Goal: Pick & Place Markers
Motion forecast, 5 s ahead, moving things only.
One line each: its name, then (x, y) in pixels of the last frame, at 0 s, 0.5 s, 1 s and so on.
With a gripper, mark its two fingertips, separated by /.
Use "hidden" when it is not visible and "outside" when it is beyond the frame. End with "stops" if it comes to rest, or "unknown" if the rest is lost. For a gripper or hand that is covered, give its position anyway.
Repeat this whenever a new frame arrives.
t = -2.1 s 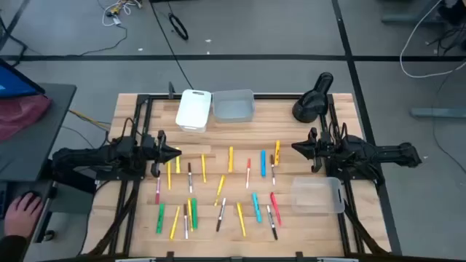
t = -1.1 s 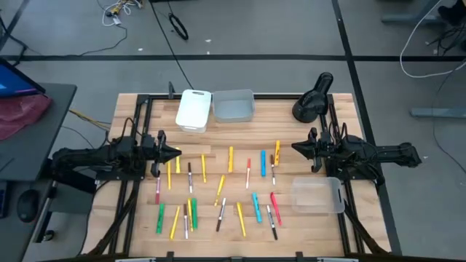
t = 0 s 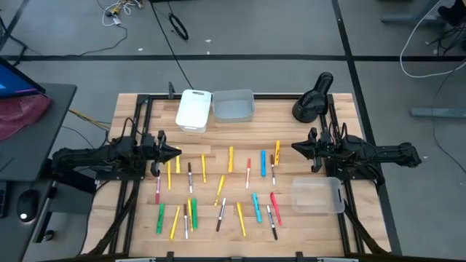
yellow highlighter: (178, 160) (178, 160) (178, 160) (178, 160) (178, 160) (177, 161) (178, 157) (194, 126) (190, 107) (188, 113) (189, 116)
robot's left gripper: (182, 152)/(181, 153) (180, 140)/(180, 140) (188, 145)/(188, 145) (177, 164)/(184, 164) (173, 154)/(180, 155) (177, 153)/(182, 155) (179, 152)/(182, 153) (200, 119)/(202, 120) (191, 90)/(194, 91) (190, 106)/(193, 107) (190, 109)/(194, 111)

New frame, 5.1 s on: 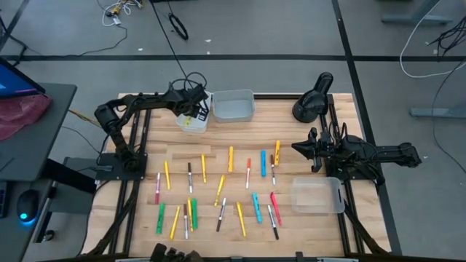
white marker with red cap: (248, 173) (248, 173) (248, 173) (248, 173) (248, 173) (248, 173) (248, 173) (247, 163) (245, 146) (243, 129) (242, 122)
robot's left gripper: (189, 109)/(194, 111) (198, 98)/(205, 102) (216, 119)/(222, 123) (211, 138)/(217, 141) (195, 134)/(199, 138) (195, 141)/(198, 146) (195, 144)/(197, 150) (195, 144)/(197, 150) (195, 144)/(197, 150) (195, 142)/(198, 146) (196, 133)/(200, 136)
robot's right gripper: (291, 146)/(291, 145) (291, 146)/(291, 145) (291, 146)/(291, 145) (304, 132)/(303, 131) (275, 137)/(275, 136) (241, 168)/(243, 166) (245, 171)/(251, 168) (249, 170)/(251, 169) (247, 161)/(248, 161) (241, 123)/(242, 123) (240, 88)/(241, 88)

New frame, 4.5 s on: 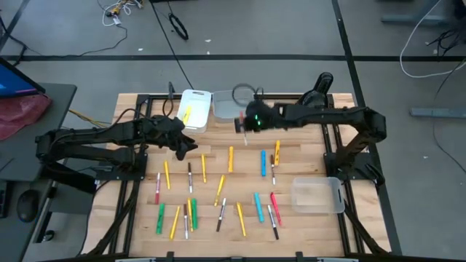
white marker with red cap: (243, 129) (242, 122) (241, 115) (239, 109) (238, 110) stops
robot's left gripper: (195, 142)/(198, 146) (196, 133)/(200, 136) (196, 131)/(200, 133) (196, 131)/(200, 133) (196, 131)/(200, 134) (196, 130)/(200, 134) (198, 139)/(201, 144) (198, 154)/(200, 158) (182, 172)/(185, 175) (176, 171)/(181, 175) (180, 169)/(184, 173)
robot's right gripper: (241, 123)/(242, 123) (240, 88)/(241, 88) (241, 99)/(242, 99) (242, 104)/(244, 103) (242, 99)/(247, 97) (246, 138)/(248, 136) (264, 190)/(271, 183) (265, 198)/(274, 190) (262, 206)/(270, 198) (268, 201)/(278, 196) (270, 197)/(274, 196)

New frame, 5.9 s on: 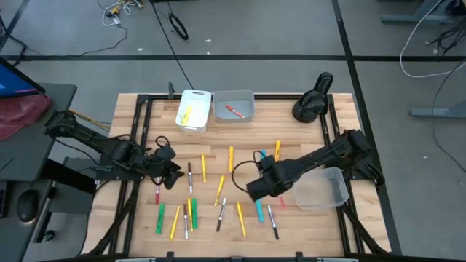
pink marker: (280, 192) hidden hidden (303, 200) (307, 205) stops
clear plastic container: (320, 189) (320, 189) (314, 194) stops
robot's left gripper: (181, 168)/(184, 174) (189, 162)/(193, 167) (192, 158)/(195, 162) (193, 153)/(196, 157) (193, 152)/(197, 156) (192, 160)/(195, 164) (160, 164)/(167, 165) (158, 166)/(166, 167) (161, 171)/(169, 172) (165, 174)/(171, 175) (169, 171)/(170, 171)
robot's right gripper: (274, 179)/(275, 178) (300, 167)/(302, 167) (294, 173)/(296, 173) (294, 187)/(296, 187) (294, 193)/(305, 191) (261, 185)/(267, 179) (241, 173)/(246, 165) (244, 175)/(248, 167) (248, 183)/(252, 174) (256, 193)/(258, 184) (259, 193)/(262, 184)

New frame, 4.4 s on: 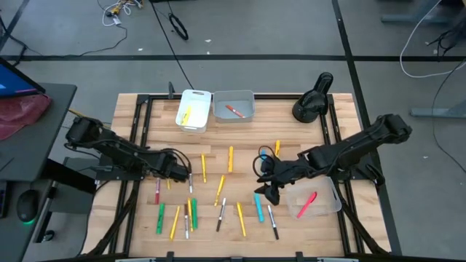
thin yellow marker: (167, 175) (168, 175) (181, 165) (216, 158) (224, 138) (226, 132) (226, 132) (226, 132) (227, 133) (229, 136) (232, 138)
robot's left gripper: (164, 174)/(172, 174) (168, 171)/(170, 172) (176, 164)/(177, 164) (220, 156)/(220, 157) (225, 137)/(226, 138) stops
robot's right gripper: (255, 192)/(258, 183) (259, 194)/(262, 184) (260, 177)/(264, 169) (241, 168)/(243, 160) (230, 159)/(231, 150) (215, 154)/(217, 145) (216, 149)/(216, 148) (218, 147)/(218, 147) (216, 149)/(218, 145) (215, 150)/(218, 141) (214, 160)/(216, 152)

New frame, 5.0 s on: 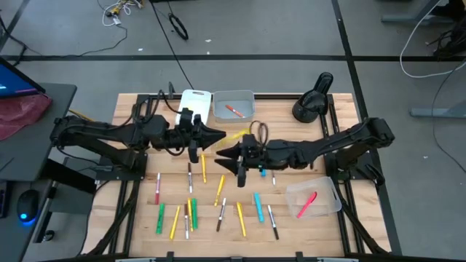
thin yellow marker: (232, 138) (219, 135) (206, 132) (206, 132) (206, 132) (207, 132) (206, 142) (214, 150) (230, 147) (233, 145) (244, 152)
robot's left gripper: (226, 135)/(226, 136) (226, 138)/(226, 138) (212, 151)/(213, 152) (198, 148)/(205, 151) (200, 139)/(208, 141) (201, 141)/(205, 142) (199, 150)/(199, 150) (199, 158)/(200, 158) (223, 161)/(223, 161) (225, 158)/(225, 159) (224, 157)/(223, 163)
robot's right gripper: (214, 160)/(216, 152) (215, 161)/(219, 151) (224, 170)/(227, 163) (244, 166)/(247, 160) (251, 161)/(253, 156) (252, 166)/(254, 162) (252, 168)/(253, 164) (249, 171)/(251, 168) (241, 152)/(241, 144) (232, 139)/(234, 134) (237, 143)/(237, 142)

